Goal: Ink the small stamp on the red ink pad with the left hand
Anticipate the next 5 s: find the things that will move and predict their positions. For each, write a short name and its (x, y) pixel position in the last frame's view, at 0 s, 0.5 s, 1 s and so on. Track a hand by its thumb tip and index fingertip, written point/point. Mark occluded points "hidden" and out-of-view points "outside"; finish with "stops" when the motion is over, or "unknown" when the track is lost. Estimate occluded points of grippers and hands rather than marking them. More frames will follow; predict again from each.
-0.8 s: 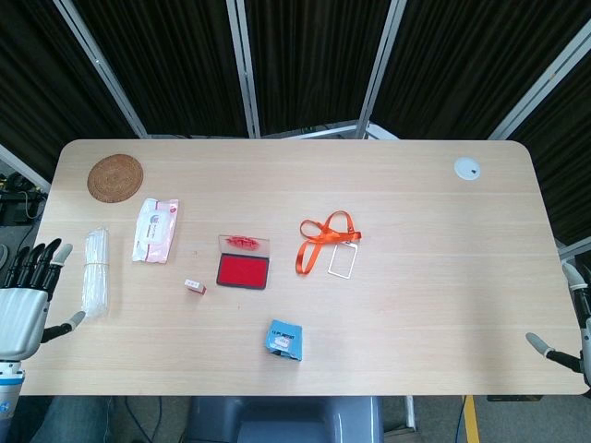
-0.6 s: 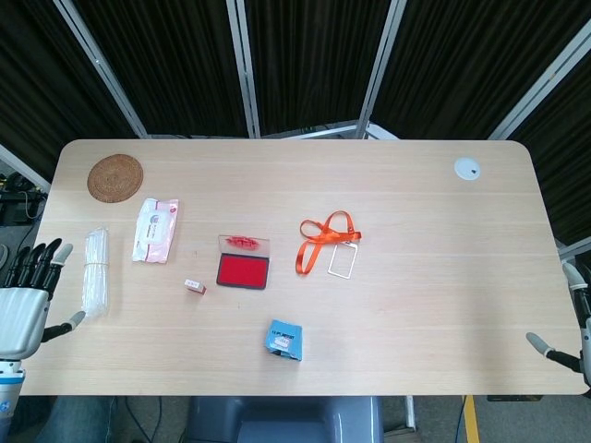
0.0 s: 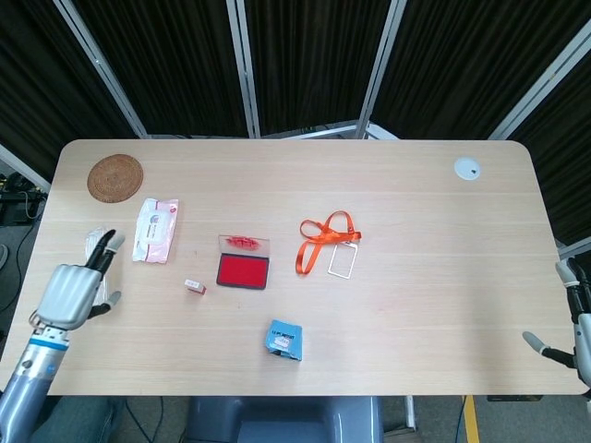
small white and red stamp: (195, 287) (195, 287) (195, 287) (195, 287) (195, 287) (195, 286) (210, 273) (236, 262) (238, 265) stops
left robot hand: (118, 294)/(122, 235) (173, 286)/(184, 252) (187, 290)/(198, 265) (191, 288)/(200, 272) (194, 288)/(199, 278) (195, 287)/(199, 279) (211, 275)/(213, 266) (238, 264)/(240, 255) (240, 268)/(242, 258) stops
right robot hand: (525, 334)/(559, 264) (528, 330)/(561, 263) (532, 331)/(565, 263) (533, 331)/(566, 263) (534, 331)/(567, 263) (534, 330)/(568, 263) (536, 328)/(571, 261) (541, 326)/(576, 259) stops

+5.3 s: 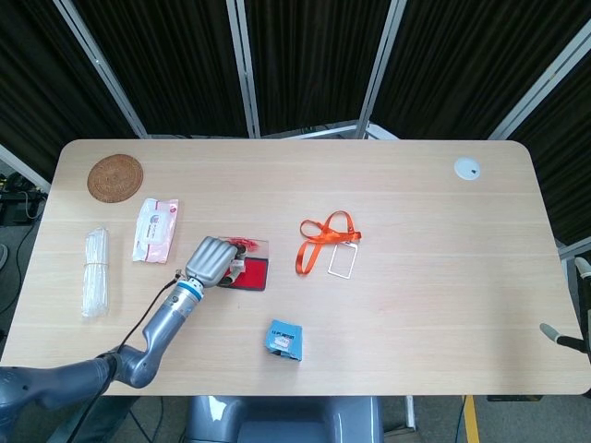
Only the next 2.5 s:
small white and red stamp: (237, 265) (211, 264) (196, 267) (197, 270) (200, 273) (200, 274)
left robot hand: (239, 268)/(242, 258) (211, 266)/(214, 256) (197, 269)/(199, 259) (196, 274)/(200, 263) (196, 280)/(202, 266) (190, 280)/(198, 247)

